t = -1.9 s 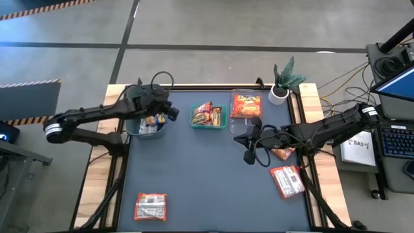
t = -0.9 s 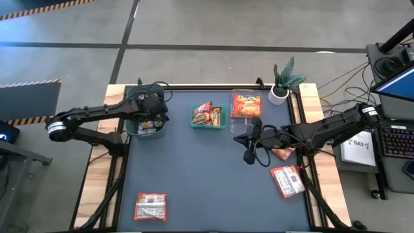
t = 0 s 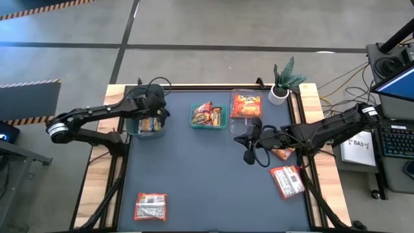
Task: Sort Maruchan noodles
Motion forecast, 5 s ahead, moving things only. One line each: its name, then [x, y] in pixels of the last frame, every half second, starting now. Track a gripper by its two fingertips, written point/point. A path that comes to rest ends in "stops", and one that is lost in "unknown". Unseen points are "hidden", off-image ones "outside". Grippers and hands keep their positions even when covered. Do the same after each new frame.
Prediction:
red noodle packet: [282, 146] [282, 146] [282, 146] [282, 146] [282, 146] [282, 146] [282, 146] [281, 147] [259, 153] [230, 159] [227, 161]
robot's left gripper: [154, 107]/[154, 107] [153, 111]/[153, 111] [168, 116]/[168, 116] [183, 125]/[183, 125] [182, 123]/[182, 123] [183, 122]/[183, 122] [185, 123]/[185, 123] [185, 123]/[185, 123] [186, 123]/[186, 123] [187, 122]/[187, 122] [189, 125]/[189, 125]
robot's right gripper: [234, 139]/[234, 139] [234, 139]/[234, 139] [234, 141]/[234, 141] [239, 156]/[239, 156] [268, 157]/[268, 157] [268, 150]/[272, 147] [268, 148]/[273, 145] [270, 147]/[270, 147] [259, 152]/[259, 152] [220, 164]/[220, 164] [215, 166]/[217, 163]

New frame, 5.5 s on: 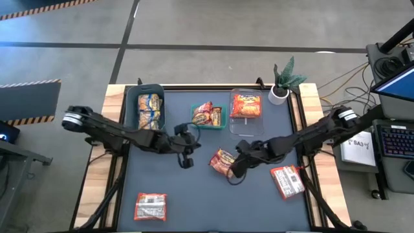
red noodle packet: [224, 162] [224, 163] [224, 163] [224, 162] [223, 161] [223, 159] [225, 154] [227, 147] [230, 139] [232, 137] [230, 131]
robot's left gripper: [200, 145]/[200, 145] [214, 157]/[214, 157] [213, 161]/[213, 161] [211, 162]/[211, 162] [211, 162]/[211, 162] [211, 162]/[211, 162] [208, 157]/[208, 157] [211, 127]/[211, 127] [213, 117]/[213, 117] [210, 113]/[210, 113] [202, 111]/[202, 111]
robot's right gripper: [232, 164]/[237, 159] [237, 171]/[243, 167] [232, 171]/[240, 167] [229, 169]/[237, 164] [224, 167]/[230, 163] [224, 165]/[228, 162] [225, 164]/[227, 161] [230, 154]/[233, 151] [234, 145]/[236, 142] [235, 143]/[238, 140] [234, 137]/[237, 135]

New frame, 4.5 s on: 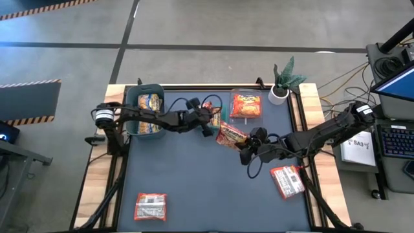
red noodle packet: [232, 137] [230, 131] [225, 123] [220, 116] [211, 114] stops
robot's left gripper: [210, 113]/[210, 113] [202, 111]/[202, 111] [194, 111]/[194, 111] [192, 110]/[192, 110] [188, 111]/[188, 111] [184, 122]/[184, 122] [186, 122]/[186, 122] [186, 122]/[186, 122] [188, 124]/[188, 124] stops
robot's right gripper: [235, 143]/[238, 140] [234, 137]/[237, 135] [230, 125]/[234, 123] [226, 119]/[230, 117] [220, 117]/[223, 114] [213, 118]/[217, 116] [213, 119]/[216, 117] [214, 117]/[221, 112] [219, 109]/[224, 105] [218, 103]/[219, 102] [218, 109]/[218, 109]

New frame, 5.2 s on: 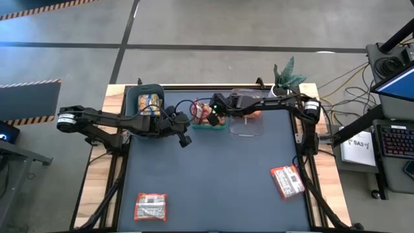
orange noodle packet with white back: [287, 181] [287, 181] [287, 181] [287, 181] [287, 181] [287, 181] [287, 181] [282, 178] [264, 173] [246, 168] [232, 164]
robot's left gripper: [190, 124]/[190, 124] [192, 131]/[192, 131] [194, 138]/[194, 138] [197, 137]/[197, 137] [198, 137]/[198, 137] [199, 136]/[199, 136] [201, 135]/[201, 135] [204, 133]/[204, 133] [205, 133]/[205, 133] [205, 136]/[205, 136] [205, 139]/[205, 139]
robot's right gripper: [218, 109]/[218, 109] [220, 124]/[220, 124] [235, 158]/[235, 157] [254, 169]/[262, 164] [263, 181]/[270, 176] [274, 187]/[281, 183] [277, 185]/[281, 182] [276, 180]/[276, 180] [252, 166]/[252, 166] [248, 155]/[248, 155] [251, 148]/[251, 148]

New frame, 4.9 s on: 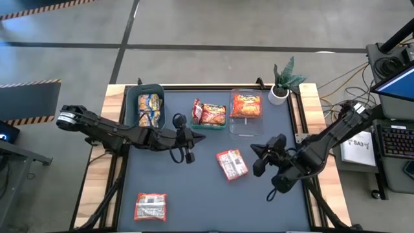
robot's left gripper: [205, 137]/[205, 137] [213, 153]/[213, 153] [221, 167]/[221, 167] [225, 171]/[225, 171] [226, 173]/[226, 173] [222, 172]/[222, 172] [224, 169]/[224, 169] [222, 166]/[222, 166] [222, 166]/[222, 166] [222, 165]/[222, 165] [217, 153]/[217, 153]
robot's right gripper: [251, 146]/[251, 146] [251, 163]/[251, 163] [248, 168]/[253, 166] [245, 168]/[253, 165] [241, 163]/[249, 159] [238, 166]/[245, 163] [239, 165]/[246, 162] [237, 165]/[244, 162] [233, 165]/[238, 162] [232, 166]/[235, 164] [231, 162]/[233, 160]

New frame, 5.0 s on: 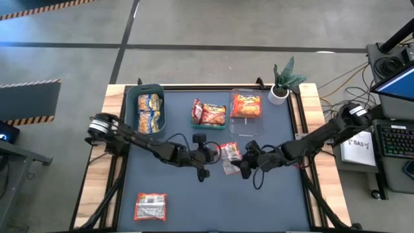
orange noodle packet with white back: [230, 158] [242, 133] [246, 121] [245, 118] [244, 120] [244, 120] stops
robot's left gripper: [217, 153]/[217, 153] [211, 144]/[211, 144] [210, 144]/[210, 144] [210, 144]/[210, 144] [210, 143]/[210, 143] [210, 143]/[210, 143] [210, 143]/[210, 143] [210, 143]/[210, 143] [208, 148]/[208, 148] [184, 177]/[184, 177] [164, 189]/[165, 192]
robot's right gripper: [231, 162]/[233, 160] [246, 132]/[248, 128] [253, 125]/[253, 120] [250, 124]/[250, 120] [249, 124]/[249, 119] [247, 123]/[247, 117] [249, 117]/[250, 108] [247, 105]/[250, 96] [243, 125]/[246, 117] [234, 144]/[236, 134] [229, 145]/[231, 136]

